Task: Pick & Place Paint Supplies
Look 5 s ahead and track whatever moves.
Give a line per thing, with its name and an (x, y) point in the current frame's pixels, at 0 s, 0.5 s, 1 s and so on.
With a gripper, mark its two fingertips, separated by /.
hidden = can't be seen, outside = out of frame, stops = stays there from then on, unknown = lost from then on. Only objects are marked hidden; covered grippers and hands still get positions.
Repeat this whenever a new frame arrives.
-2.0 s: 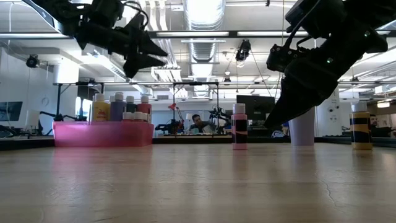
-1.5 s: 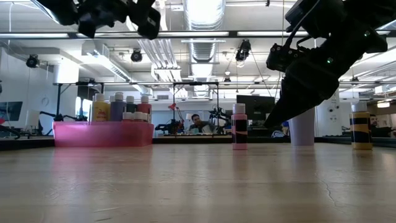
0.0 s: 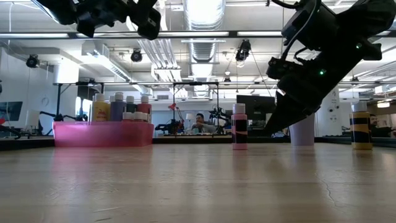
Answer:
pink paint bottle with black tape: (239, 127) (239, 127) (239, 127) (239, 127) (239, 127) (239, 127) (239, 127) (239, 127) (240, 127) (241, 126) (238, 115)
robot's left gripper: outside outside outside outside outside outside outside outside outside outside (170, 20)/(162, 5)
robot's right gripper: (263, 134)/(269, 133) (259, 132)/(264, 132) (253, 129)/(259, 129) (250, 149)/(257, 147) (242, 151)/(250, 148) (241, 154)/(248, 154) (239, 155)/(246, 156) (235, 152)/(241, 153) (236, 151)/(241, 151) (236, 149)/(240, 149) (233, 138)/(235, 139)

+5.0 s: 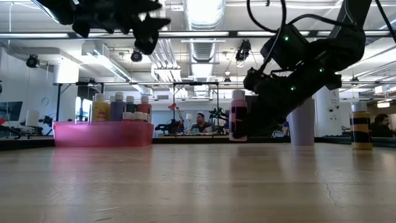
pink paint bottle with black tape: (238, 115) (239, 84) (237, 75) (235, 69) (234, 67) (234, 67) (234, 67) (235, 69) (235, 72) stops
robot's left gripper: (170, 20)/(162, 5) (187, 50)/(183, 40) (219, 64)/(217, 50) (233, 56)/(231, 40) (244, 51)/(242, 35) (239, 56)/(237, 42) (231, 49)/(231, 36) (237, 56)/(237, 41) (240, 62)/(240, 48) (238, 63)/(239, 54) (240, 59)/(239, 52)
robot's right gripper: (233, 138)/(235, 139) (231, 106)/(231, 110) (232, 99)/(231, 104) (226, 90)/(225, 95) (225, 89)/(223, 93) (225, 89)/(224, 94) (225, 89)/(224, 94) (226, 91)/(224, 96) (227, 94)/(226, 99) stops

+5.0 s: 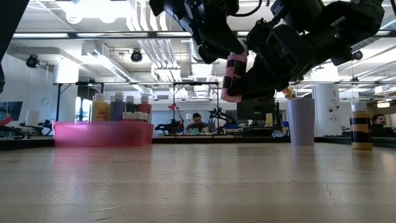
pink paint bottle with black tape: (235, 72) (214, 74) (193, 76) (160, 74) (138, 85) (134, 100) (135, 112) (140, 123) (140, 128) stops
robot's left gripper: (240, 59)/(239, 52) (237, 60)/(237, 53) (205, 66)/(208, 64) (162, 62)/(167, 60) (137, 73)/(142, 72) (132, 89)/(138, 88) (133, 100)/(139, 99) (138, 111)/(144, 111) (140, 117)/(146, 118) (139, 118)/(147, 118) (139, 111)/(148, 111)
robot's right gripper: (227, 94)/(226, 99) (228, 93)/(226, 101) (235, 111)/(236, 118) (229, 108)/(236, 113) (228, 108)/(236, 112) (228, 108)/(236, 112) (227, 108)/(236, 113) (229, 110)/(237, 114) stops

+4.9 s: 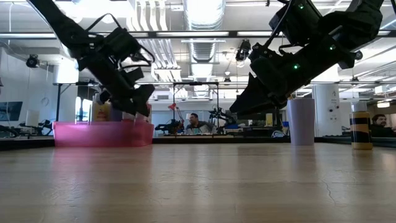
robot's left gripper: (138, 115)/(147, 115) (145, 88)/(154, 87) (176, 43)/(180, 33) (203, 34)/(205, 21) (217, 56)/(219, 45) (219, 62)/(221, 51) stops
robot's right gripper: (230, 112)/(239, 116) (231, 113)/(239, 116) (233, 115)/(239, 117) (233, 115)/(238, 118) (260, 108)/(263, 109) (322, 88)/(321, 91) (379, 44)/(370, 58) outside (390, 70)/(394, 74) (367, 72)/(374, 74) (360, 83)/(369, 85)

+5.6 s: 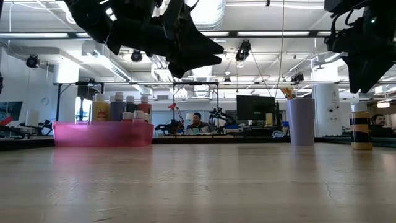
yellow paint bottle with black tape: (361, 126) (359, 126) (359, 126) (359, 126) (349, 124) (328, 119) (305, 112) (286, 101) (267, 92) (249, 81) (243, 77)
robot's left gripper: (219, 60)/(222, 50) (219, 60)/(222, 50) (219, 62)/(221, 52) (219, 62)/(221, 52) (219, 63)/(221, 53) (215, 73)/(217, 64) (208, 87)/(209, 80) (231, 98)/(230, 90) (250, 82)/(248, 72) (250, 85)/(246, 71) (257, 72)/(253, 57)
robot's right gripper: (356, 93)/(366, 93) (353, 110)/(365, 110) (354, 114)/(364, 113) (357, 117)/(363, 116) (355, 115)/(359, 115) (326, 106)/(329, 108) (304, 97)/(305, 101) (286, 74)/(285, 80) (268, 69)/(266, 76) (253, 61)/(251, 67) (247, 59)/(245, 65)

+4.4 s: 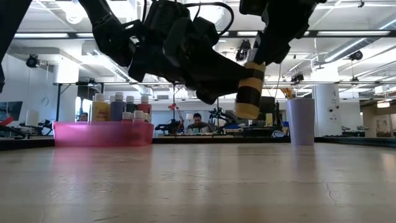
yellow paint bottle with black tape: (251, 84) (244, 77) (242, 76) (242, 75) (243, 75) (243, 73) (246, 62) (249, 52) (251, 42) stops
robot's left gripper: (250, 84)/(246, 72) (256, 74)/(252, 58) (256, 75)/(252, 61) (255, 72)/(253, 63) (256, 72)/(253, 63) (255, 67)/(251, 58) (258, 47)/(255, 36) (262, 39)/(259, 29) (263, 36)/(260, 26) stops
robot's right gripper: (256, 64)/(254, 71) (248, 59)/(246, 64) (247, 59)/(245, 65) (248, 58)/(245, 64) (256, 54)/(253, 62) (271, 49)/(267, 58) (271, 69)/(268, 77) (256, 64)/(252, 74) (238, 65)/(239, 73) (236, 67)/(236, 73) (235, 67)/(235, 71)

